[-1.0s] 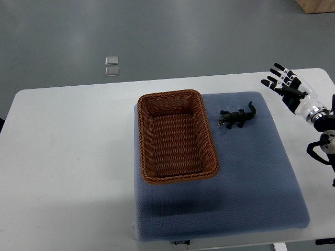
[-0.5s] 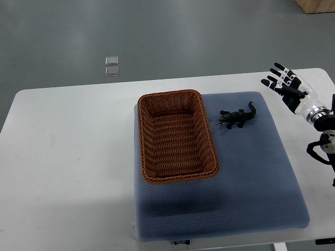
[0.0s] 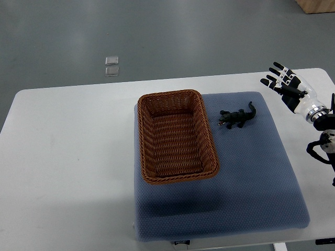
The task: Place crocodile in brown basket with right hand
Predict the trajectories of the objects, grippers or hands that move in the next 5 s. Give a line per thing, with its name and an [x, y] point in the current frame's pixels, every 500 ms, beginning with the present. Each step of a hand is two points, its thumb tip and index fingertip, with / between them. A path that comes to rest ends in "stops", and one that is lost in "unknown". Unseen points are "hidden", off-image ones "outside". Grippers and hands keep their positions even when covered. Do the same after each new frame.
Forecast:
dark toy crocodile: [238, 117] [238, 117] [238, 117] [238, 117] [238, 117] [238, 117] [238, 117] [238, 117] [237, 117] [236, 115] [239, 105]
white and black robot hand: [275, 89]/[262, 81] [275, 89]/[262, 81] [276, 89]/[263, 81] [276, 89]/[263, 77] [261, 100]/[256, 71] [254, 113]/[243, 79] [251, 122]/[234, 92] [248, 129]/[227, 103] [244, 128]/[227, 109] [243, 126]/[228, 108] [248, 116]/[235, 97]

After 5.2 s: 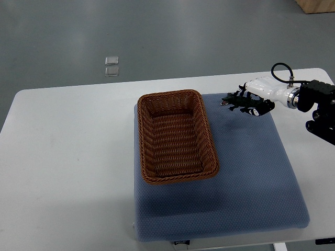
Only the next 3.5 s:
dark toy crocodile: [241, 101] [219, 86] [180, 106] [172, 127] [172, 131] stops
white and black robot hand: [250, 111]/[238, 93] [230, 97]/[212, 78] [193, 117]/[171, 97] [190, 127]/[162, 99] [213, 111]/[189, 88] [240, 90]/[222, 75] [262, 74]/[249, 66] [263, 79]/[250, 70]

